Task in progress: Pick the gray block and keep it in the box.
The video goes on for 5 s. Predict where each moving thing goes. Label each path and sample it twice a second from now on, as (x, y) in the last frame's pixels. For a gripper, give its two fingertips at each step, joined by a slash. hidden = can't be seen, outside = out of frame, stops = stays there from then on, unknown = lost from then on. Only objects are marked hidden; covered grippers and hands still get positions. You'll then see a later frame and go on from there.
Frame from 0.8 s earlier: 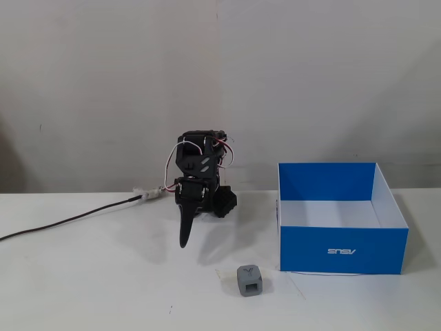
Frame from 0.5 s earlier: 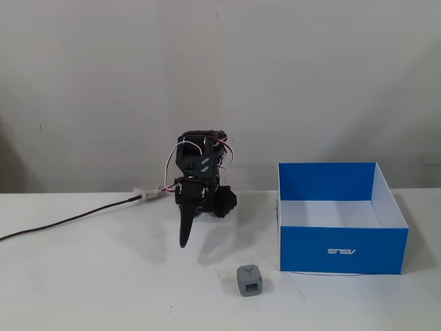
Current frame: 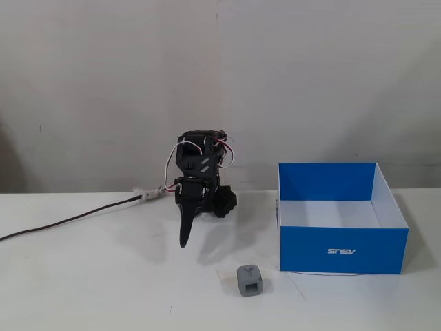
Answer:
gray block: (249, 281) (249, 281) (249, 281) (249, 281) (249, 281) (251, 263) (255, 234) (258, 205) hidden hidden hidden
black robot gripper: (183, 247)/(183, 244) (187, 248)/(188, 245) (196, 217)/(196, 215) (220, 207)/(217, 207) (245, 239)/(233, 231) (255, 248)/(240, 235) (259, 230)/(246, 218) (264, 212)/(251, 201) (269, 204)/(257, 198) (273, 196)/(263, 194) (233, 216)/(230, 215)

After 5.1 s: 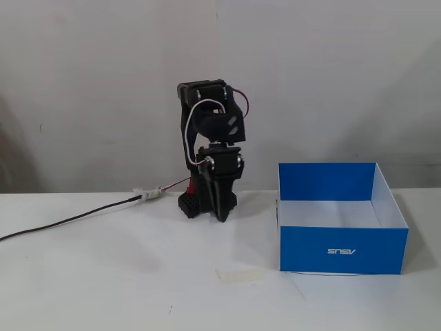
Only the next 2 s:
black robot gripper: (223, 221)/(221, 220) (181, 250)/(182, 247) (184, 249)/(184, 246) (186, 248)/(187, 245) (189, 248)/(189, 245)

